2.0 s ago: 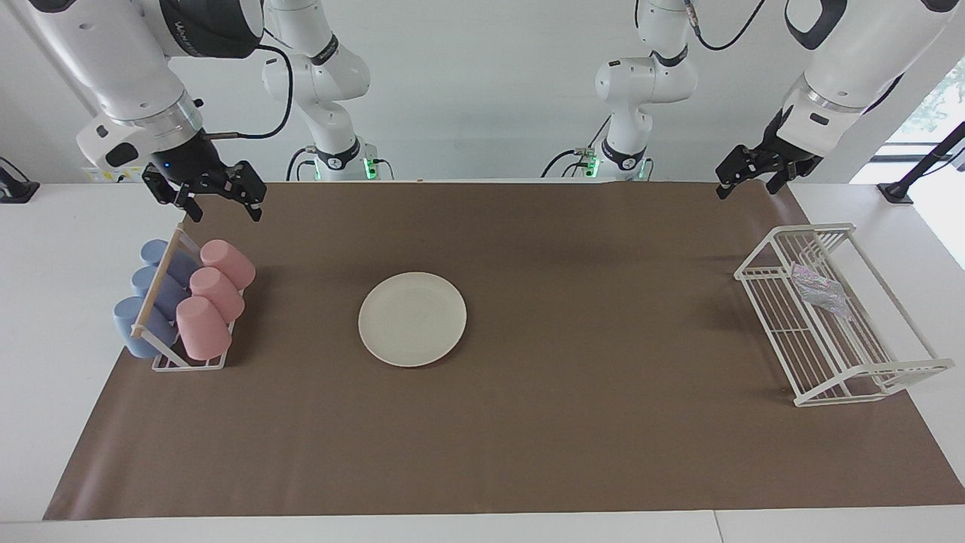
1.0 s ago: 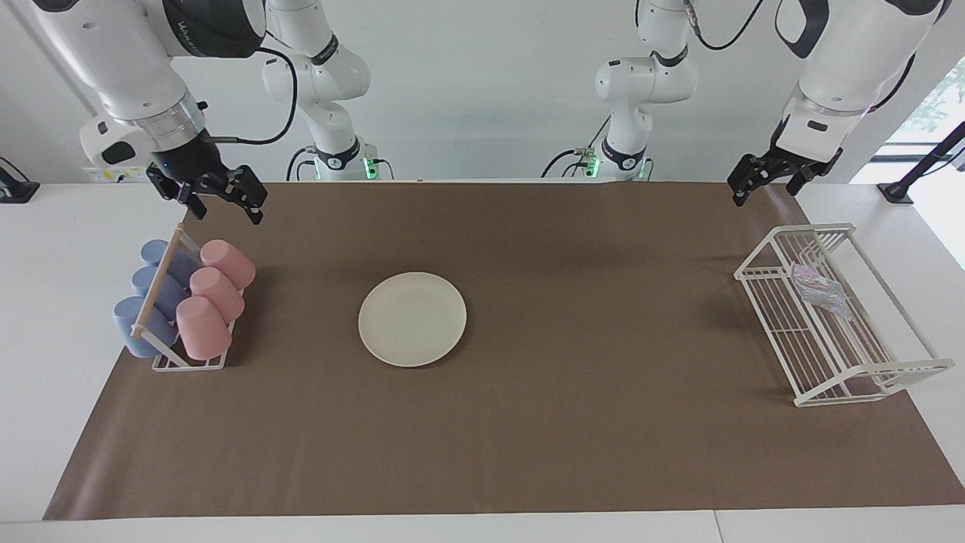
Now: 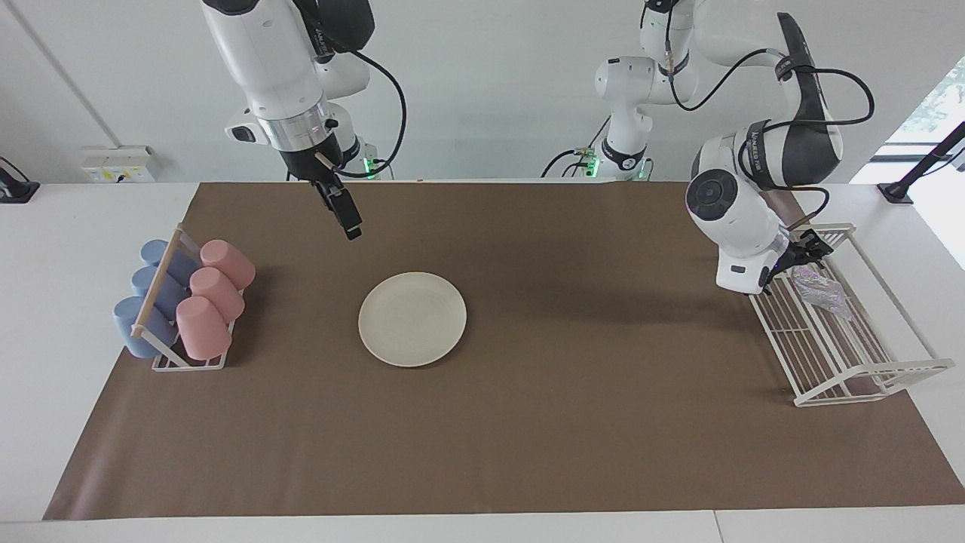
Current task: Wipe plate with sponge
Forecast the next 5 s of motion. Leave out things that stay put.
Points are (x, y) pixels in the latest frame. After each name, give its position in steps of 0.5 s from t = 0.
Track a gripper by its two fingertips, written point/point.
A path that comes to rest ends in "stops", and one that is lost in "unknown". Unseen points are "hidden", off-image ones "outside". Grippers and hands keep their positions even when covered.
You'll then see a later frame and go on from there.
silvery mesh sponge: (822, 291) (822, 291) (822, 291) (827, 294) (820, 288) (761, 262) (715, 241) (651, 222) (606, 214) (576, 205) (566, 204)
robot's left gripper: (771, 290)/(819, 265) (782, 300)/(828, 274) (796, 296)/(821, 280) (810, 289)/(812, 287) (811, 279)/(814, 278) (753, 255)/(754, 254) (722, 233)/(723, 232) (660, 209)/(661, 210) (621, 203)/(621, 204) (592, 192)/(592, 193) (582, 189)/(582, 190)
robot's right gripper: (332, 206)/(355, 237) (398, 210)/(415, 245) (416, 206)/(436, 242) (436, 200)/(457, 234) (453, 203)/(468, 239) (494, 195)/(500, 233) (525, 191)/(532, 229) (526, 190)/(534, 227) (527, 189)/(535, 226) (531, 188)/(539, 225) (544, 190)/(555, 225)

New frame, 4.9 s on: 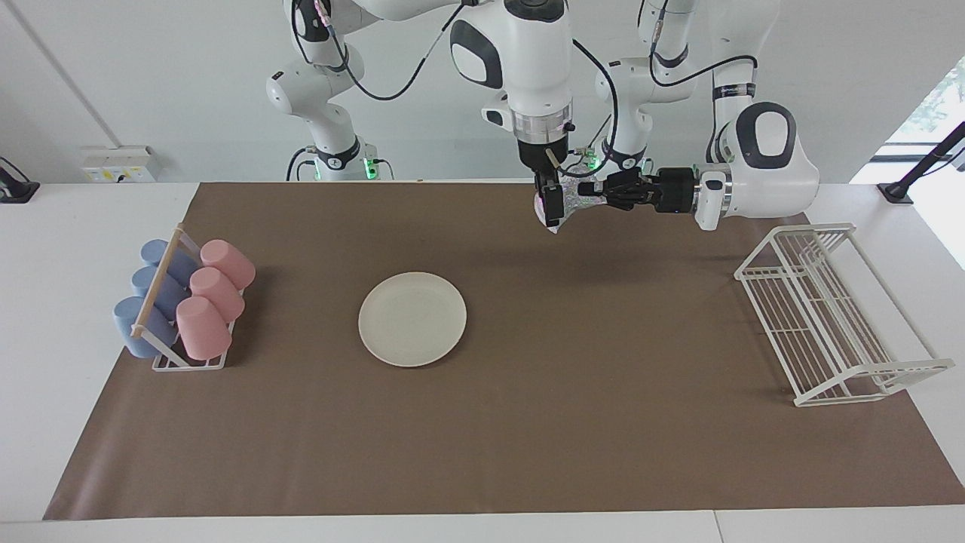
silvery mesh sponge: (565, 204) (567, 205) (568, 205) (568, 205) (567, 205) (507, 246) (451, 289) (426, 301) (415, 307) (432, 302) (426, 305)
robot's left gripper: (582, 189)/(582, 190) (583, 189)/(583, 190) (583, 189)/(583, 190) (583, 189)/(583, 190) (586, 182)/(585, 196) (592, 178)/(590, 200) (594, 195)/(600, 216) (609, 217)/(626, 232) (620, 225)/(641, 237) stops
robot's right gripper: (543, 191)/(553, 226) (552, 186)/(563, 220) (560, 199)/(566, 216) (564, 205)/(565, 209) (562, 207)/(563, 211) (506, 248)/(508, 252) (438, 302)/(440, 305) (437, 304)/(439, 307) (388, 323)/(390, 326) (412, 315)/(414, 318) (429, 311)/(431, 313)

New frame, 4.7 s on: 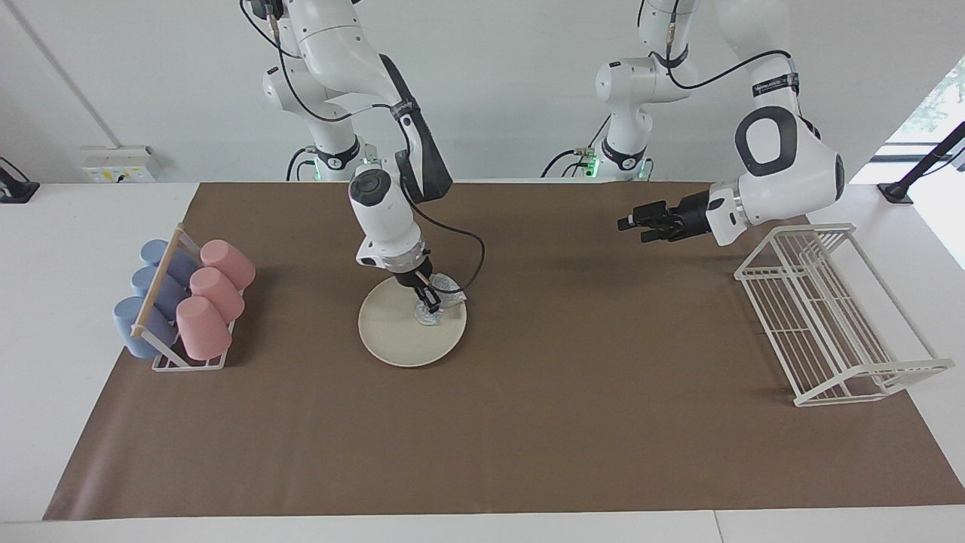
silvery mesh sponge: (439, 300) (418, 307) (403, 313) (440, 300) (450, 277) (469, 216) (484, 198) stops
robot's left gripper: (621, 226)/(642, 238) (623, 228)/(645, 238) (626, 233)/(650, 242) (626, 232)/(653, 243) (627, 232)/(654, 243) (625, 234)/(651, 247) (604, 216)/(618, 235) (550, 186)/(556, 210) (504, 178)/(512, 203) (501, 187)/(505, 197) (502, 190)/(503, 191)
robot's right gripper: (431, 309)/(433, 312) (409, 319)/(411, 322) (399, 322)/(401, 325) (435, 309)/(437, 312) (447, 289)/(448, 293) (465, 220)/(467, 224) (477, 204)/(479, 208) stops

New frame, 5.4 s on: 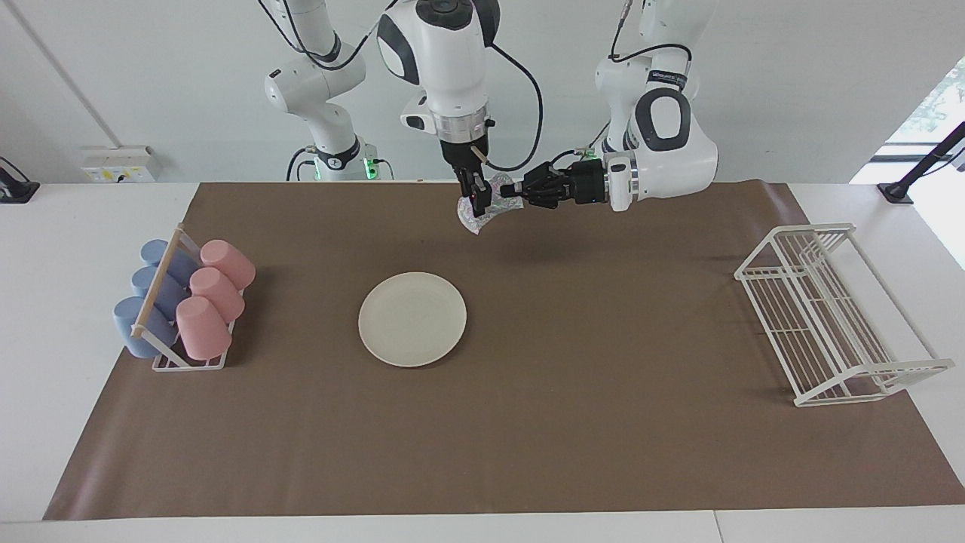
silvery mesh sponge: (488, 204) (512, 223) (540, 239) (587, 249) (650, 250) (719, 245) (776, 248) (804, 264) (813, 275) stops
robot's left gripper: (504, 192)/(504, 193) (525, 213)/(526, 213) (544, 231)/(545, 232) (580, 240)/(582, 240) (639, 241)/(641, 241) (714, 229)/(716, 228) (763, 232)/(765, 231) (793, 269)/(795, 268) (792, 273)/(794, 272) stops
robot's right gripper: (470, 199)/(479, 215) (343, 205)/(380, 227) (270, 219)/(317, 225) (246, 222)/(296, 222) (242, 219)/(292, 218) (222, 217)/(274, 213) stops

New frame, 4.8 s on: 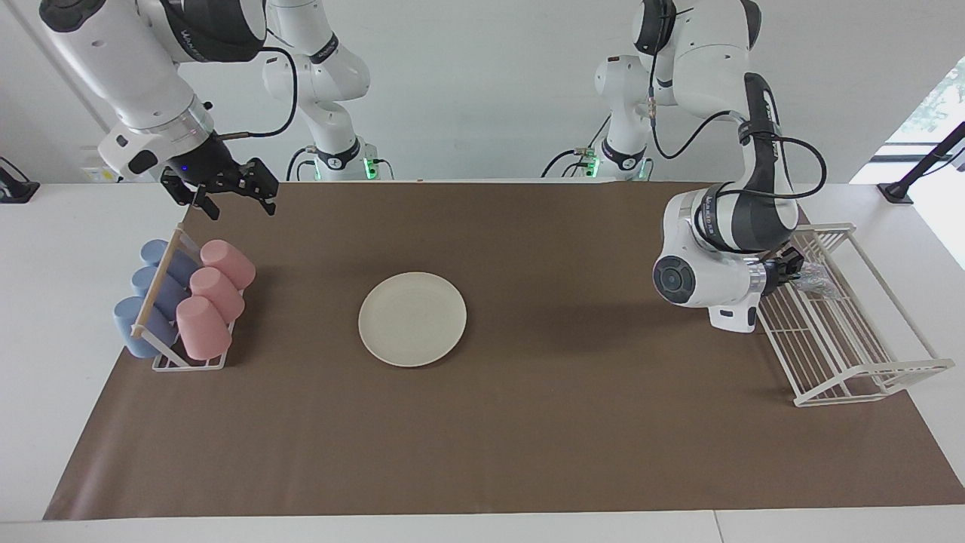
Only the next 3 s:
robot's left gripper: (793, 276)/(795, 275) (780, 286)/(806, 265) (773, 285)/(815, 254) (757, 249)/(802, 220) (748, 195)/(793, 181) (721, 195)/(767, 187) (721, 202)/(766, 195)

